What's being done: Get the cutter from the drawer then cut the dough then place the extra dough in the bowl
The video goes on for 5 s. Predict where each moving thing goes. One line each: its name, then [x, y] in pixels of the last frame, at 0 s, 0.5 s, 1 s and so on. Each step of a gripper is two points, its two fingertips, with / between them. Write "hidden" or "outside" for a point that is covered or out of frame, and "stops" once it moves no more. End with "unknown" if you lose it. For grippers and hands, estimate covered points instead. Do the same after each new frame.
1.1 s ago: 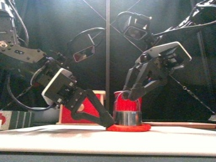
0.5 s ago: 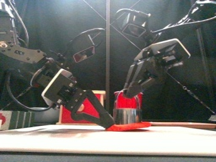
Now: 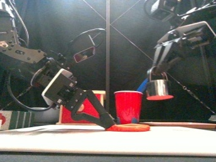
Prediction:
round metal cutter with handle: [159, 85] [173, 106] [175, 114] stops
red dough: [128, 128] [127, 127] [127, 128] [127, 128] [127, 128] [126, 118] [125, 94] [101, 72] [67, 69] hidden hidden
left gripper: [111, 126]/[113, 125] [115, 116]/[117, 114] [121, 103]/[123, 101] [125, 121]/[123, 120] [124, 125]/[122, 124] [124, 114]/[123, 113] [124, 80]/[125, 79] [102, 59]/[103, 58] [70, 58]/[71, 57] [60, 67]/[63, 64] [56, 76]/[61, 72]
right gripper: [153, 72]/[157, 73] [163, 89]/[170, 89] [159, 93]/[170, 92] [158, 90]/[169, 87] [159, 89]/[169, 87] [158, 89]/[169, 86] [157, 87]/[167, 84] [154, 85]/[163, 82] [142, 73]/[146, 73] [136, 67]/[139, 68] [133, 63]/[135, 64]

